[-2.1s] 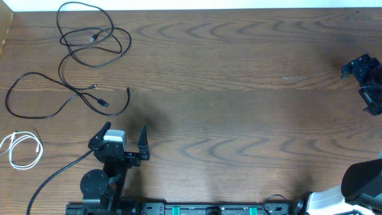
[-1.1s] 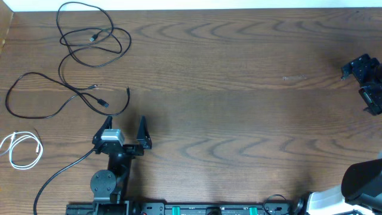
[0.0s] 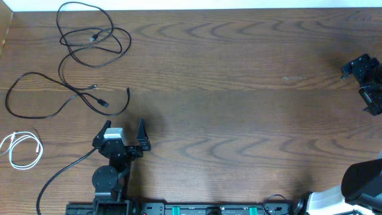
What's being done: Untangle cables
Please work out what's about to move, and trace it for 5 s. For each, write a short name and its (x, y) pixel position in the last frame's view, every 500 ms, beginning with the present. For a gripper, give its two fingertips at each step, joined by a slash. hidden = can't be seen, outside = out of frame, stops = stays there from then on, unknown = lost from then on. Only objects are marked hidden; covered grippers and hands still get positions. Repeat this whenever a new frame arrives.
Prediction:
right gripper: (341, 78)/(364, 110) (341, 78)/(364, 110) (341, 78)/(364, 110) (341, 78)/(364, 110) (341, 78)/(364, 110) (339, 78)/(362, 108) (329, 74)/(355, 99) (318, 74)/(348, 92) (305, 87)/(338, 97) (293, 102)/(327, 106) (283, 111)/(317, 111)

